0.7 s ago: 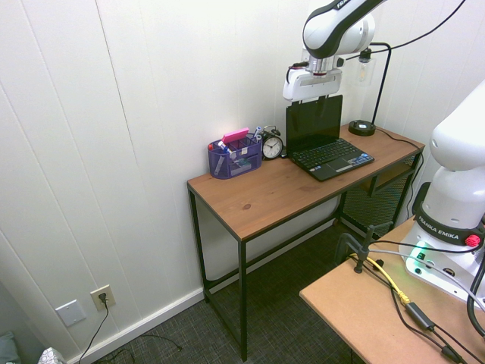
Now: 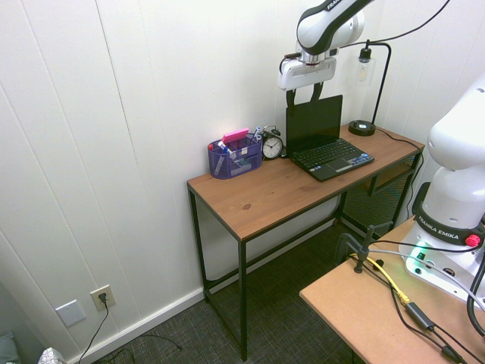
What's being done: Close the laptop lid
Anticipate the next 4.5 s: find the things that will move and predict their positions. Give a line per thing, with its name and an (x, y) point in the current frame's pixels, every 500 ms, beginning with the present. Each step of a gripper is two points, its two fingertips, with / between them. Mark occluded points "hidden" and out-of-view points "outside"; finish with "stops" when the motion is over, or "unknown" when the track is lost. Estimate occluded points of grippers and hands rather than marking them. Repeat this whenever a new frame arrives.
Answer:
black laptop: (324, 141) (324, 141) (324, 141) (324, 141) (324, 141) (324, 141) (324, 141) (325, 142) (328, 146) (331, 155)
robot gripper: (293, 115)/(314, 108) (294, 110)/(314, 104) (295, 104)/(314, 100) (297, 106)/(314, 102) (302, 108)/(313, 105) (306, 108)/(312, 107) (310, 108)/(313, 108) (315, 111)/(317, 110) (322, 124)/(324, 123) (326, 146)/(328, 146)

